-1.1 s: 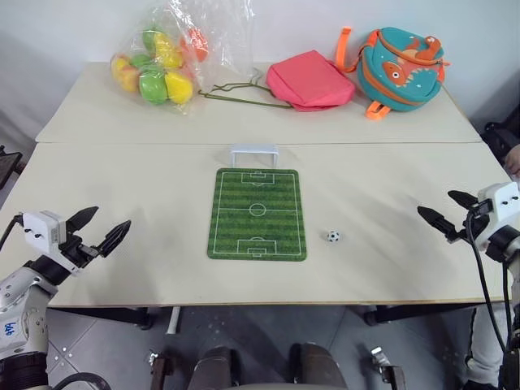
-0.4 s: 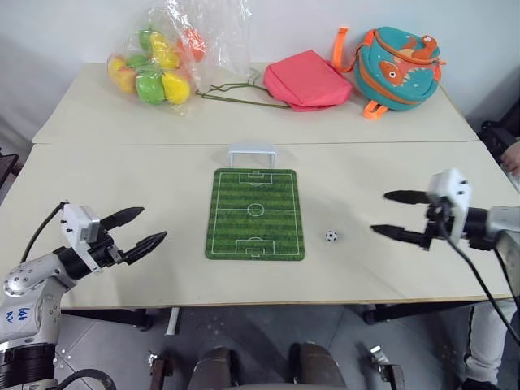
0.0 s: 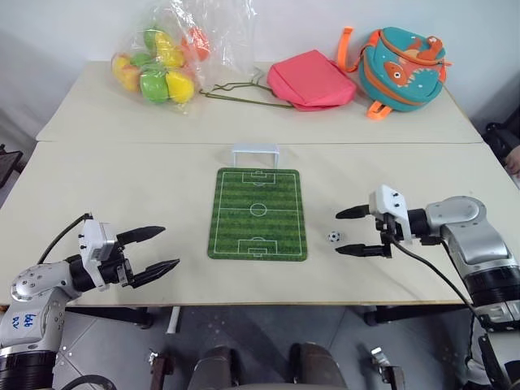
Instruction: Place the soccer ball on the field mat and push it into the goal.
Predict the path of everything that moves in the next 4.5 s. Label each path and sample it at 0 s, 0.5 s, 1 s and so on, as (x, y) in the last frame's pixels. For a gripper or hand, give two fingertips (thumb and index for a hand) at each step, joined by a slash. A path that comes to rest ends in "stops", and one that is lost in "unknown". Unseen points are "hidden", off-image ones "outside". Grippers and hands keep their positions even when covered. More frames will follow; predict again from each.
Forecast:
small soccer ball: (333, 236) (331, 236) (300, 237) (249, 241) (251, 242) (248, 241) (248, 241) (247, 236) (243, 208) (238, 159)
left gripper: (166, 228)/(180, 260) (162, 231)/(179, 261) (162, 228)/(178, 261) (160, 226)/(176, 259) (161, 225)/(178, 259) (157, 229)/(174, 263) (145, 231)/(164, 265) (131, 233)/(152, 268) (130, 218)/(152, 253) (125, 188)/(150, 220)
right gripper: (336, 216)/(335, 249) (323, 228)/(323, 245) (291, 232)/(292, 244) (240, 236)/(242, 249) (243, 236)/(244, 251) (240, 232)/(243, 262) (235, 223)/(236, 250) (238, 251)/(238, 255) (244, 214)/(244, 218) (262, 167)/(262, 171)
human hand: (508, 164)/(513, 173) (503, 162)/(508, 171) (503, 164)/(508, 173) (502, 164)/(507, 173) (501, 162)/(505, 171) (497, 162)/(500, 171) stops

